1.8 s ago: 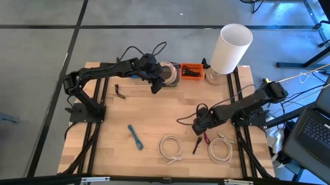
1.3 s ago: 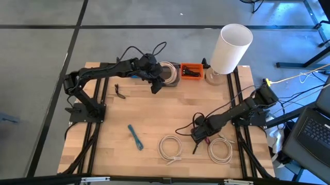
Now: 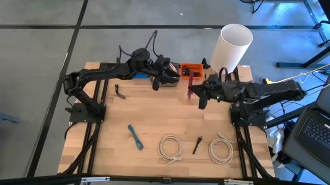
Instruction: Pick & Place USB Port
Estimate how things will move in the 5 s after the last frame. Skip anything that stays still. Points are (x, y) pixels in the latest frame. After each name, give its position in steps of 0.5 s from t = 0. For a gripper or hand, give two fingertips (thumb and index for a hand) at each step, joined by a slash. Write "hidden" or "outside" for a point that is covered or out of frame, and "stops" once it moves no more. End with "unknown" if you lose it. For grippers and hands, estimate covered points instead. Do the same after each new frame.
pink bundled cable: (190, 84) (182, 79) (177, 79) (170, 74) (145, 61) (135, 64) (136, 65) stops
hand on the left: outside outside outside outside outside (113, 181)/(112, 173) (118, 177)/(117, 168) (124, 174)/(123, 163) (124, 173)/(123, 159) outside outside
robot's left gripper: (180, 76)/(179, 80) (181, 74)/(179, 78) (179, 78)/(179, 79) (177, 76)/(177, 77) (150, 59)/(150, 60) (138, 65)/(138, 65) (139, 68)/(139, 69) (140, 67)/(140, 68) (140, 65)/(139, 69) (131, 79)/(133, 83) (121, 91)/(123, 94)
robot's right gripper: (189, 87)/(189, 87) (179, 82)/(180, 82) (175, 82)/(175, 82) (181, 85)/(185, 79) (202, 85)/(208, 80) stops

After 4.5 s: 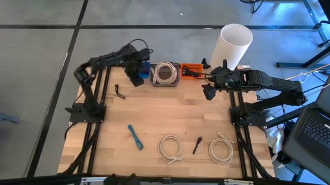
black bundled cable: (119, 92) hidden hidden hidden hidden (130, 85) (156, 69) (171, 67) (178, 71) (180, 71) (195, 68)
robot's left gripper: (131, 79)/(133, 83) (121, 91)/(123, 94) (119, 92)/(119, 96) (120, 93)/(120, 96) (119, 94)/(119, 95) (127, 93)/(127, 93) (156, 65)/(156, 65) (169, 67)/(169, 67) (180, 74)/(180, 74) (181, 74)/(181, 74) (178, 70)/(176, 73)
robot's right gripper: (202, 86)/(208, 80) (202, 86)/(209, 79) (202, 86)/(208, 80) (202, 86)/(208, 80) (202, 86)/(208, 80) (202, 85)/(208, 79) (191, 78)/(196, 71) (182, 79)/(186, 71) (181, 80)/(185, 72) (183, 77)/(183, 77) (198, 70)/(198, 69)

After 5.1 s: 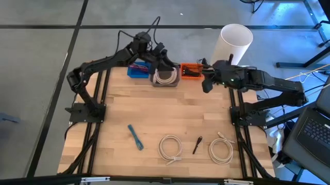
black bundled cable: (199, 67) (194, 68) (189, 68) (187, 69) (187, 69) hidden hidden hidden (187, 68) stops
robot's left gripper: (176, 68)/(174, 71) (170, 62)/(169, 65) (162, 57)/(161, 59) (160, 57)/(159, 60) (159, 58)/(159, 61) (158, 63)/(157, 66) (153, 74)/(153, 77) (154, 73)/(154, 77) (155, 72)/(155, 75) (153, 74)/(154, 77) (150, 77)/(151, 80)
robot's right gripper: (202, 71)/(203, 71) (192, 73)/(192, 73) (190, 65)/(190, 64) (189, 68)/(190, 68) (189, 71)/(190, 70) (187, 73)/(190, 69) (184, 95)/(185, 91) (184, 121)/(187, 116) (178, 138)/(181, 134) (173, 141)/(177, 137) (175, 139)/(176, 138)

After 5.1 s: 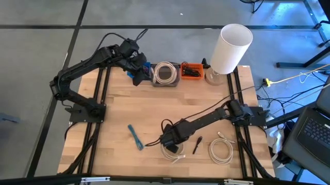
white coiled cable: (172, 149) (175, 118) (171, 102) (168, 86) (166, 73) stops
robot's left gripper: (149, 77)/(150, 79) (147, 75)/(148, 78) (148, 70)/(148, 73) (149, 66)/(150, 69) (150, 64)/(151, 67) (150, 64)/(151, 67) (149, 64)/(151, 67) (142, 75)/(143, 79) (136, 99)/(134, 102) (136, 114)/(132, 117) (134, 126)/(131, 128)
robot's right gripper: (177, 137)/(177, 136) (179, 106)/(179, 105) (172, 75)/(173, 74) (172, 62)/(172, 62) (168, 63)/(168, 63) (169, 65)/(169, 63) (168, 61)/(171, 56) (179, 71)/(183, 66) (192, 64)/(197, 59) (199, 64)/(204, 59) (199, 66)/(203, 61)

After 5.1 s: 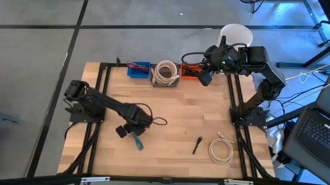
teal bundled cable: (136, 137) (136, 137) (137, 133) (141, 95) (140, 86) (138, 77) (137, 70) stops
robot's left gripper: (135, 128)/(132, 130) (135, 134)/(132, 137) (134, 132)/(134, 132) (140, 95)/(140, 96) (134, 64)/(134, 65) (134, 66)/(134, 66) (134, 70)/(134, 70) (133, 67)/(133, 70) (138, 76)/(139, 79) (144, 88)/(144, 91) (145, 81)/(145, 83)
robot's right gripper: (199, 66)/(203, 61) (199, 66)/(203, 61) (199, 66)/(203, 61) (199, 66)/(203, 61) (198, 65)/(202, 60) (197, 65)/(201, 60) (197, 65)/(201, 60) (197, 65)/(201, 60) (196, 66)/(201, 61) (201, 111)/(204, 106) (209, 137)/(214, 136)

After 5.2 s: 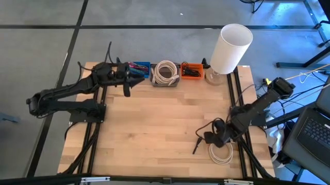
white coiled cable: (221, 150) (222, 150) (222, 149) hidden (204, 96) (172, 73) (169, 74) (166, 75) (165, 72) (164, 71) (163, 70)
robot's left gripper: (144, 76)/(145, 79) (143, 72)/(144, 75) (143, 72)/(144, 74) (143, 72)/(144, 74) (143, 71)/(144, 73) (143, 70)/(143, 71) (142, 68)/(143, 70) (143, 68)/(143, 70) stops
robot's right gripper: (213, 142)/(218, 142) (209, 149)/(214, 148) (210, 147)/(211, 147) (209, 137)/(209, 137) (192, 102)/(192, 102) (173, 79)/(173, 78) (162, 74)/(163, 74) (159, 81)/(160, 80) (158, 78)/(160, 76) (158, 74)/(161, 70) (174, 80)/(177, 75)

